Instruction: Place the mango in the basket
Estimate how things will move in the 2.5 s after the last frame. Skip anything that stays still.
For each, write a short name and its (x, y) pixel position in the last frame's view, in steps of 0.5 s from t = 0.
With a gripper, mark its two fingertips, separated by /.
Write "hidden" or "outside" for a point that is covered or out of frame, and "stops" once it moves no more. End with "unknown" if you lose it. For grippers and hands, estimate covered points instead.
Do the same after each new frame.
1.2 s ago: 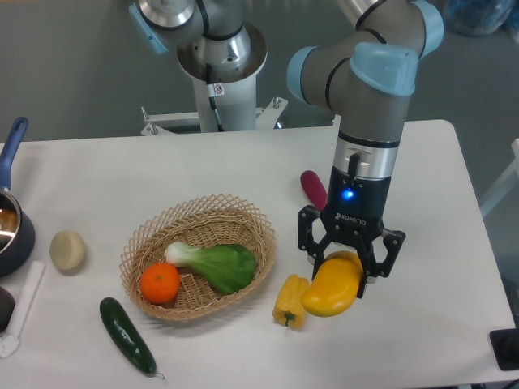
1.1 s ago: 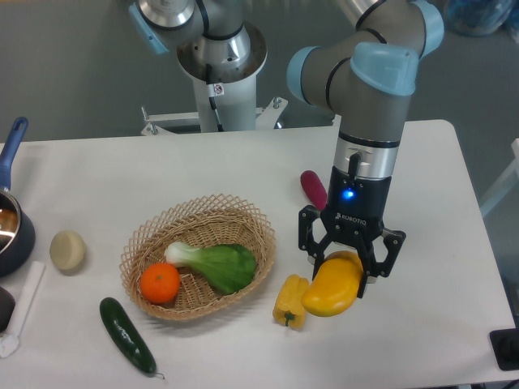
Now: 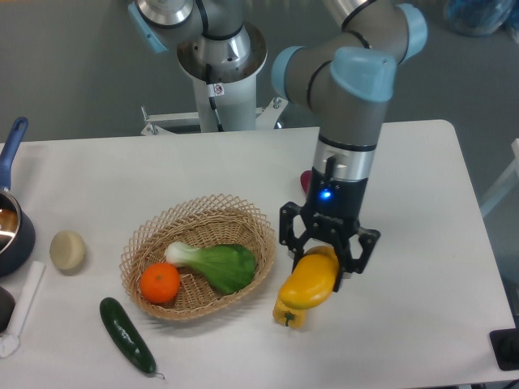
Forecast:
yellow mango: (311, 279) (244, 277) (207, 256) (203, 246) (199, 235) (200, 229)
gripper: (337, 287)/(308, 276) (283, 288)/(260, 274) (237, 263)/(219, 249) (227, 246)/(211, 229) (229, 245)/(205, 221) (235, 251)/(206, 224)

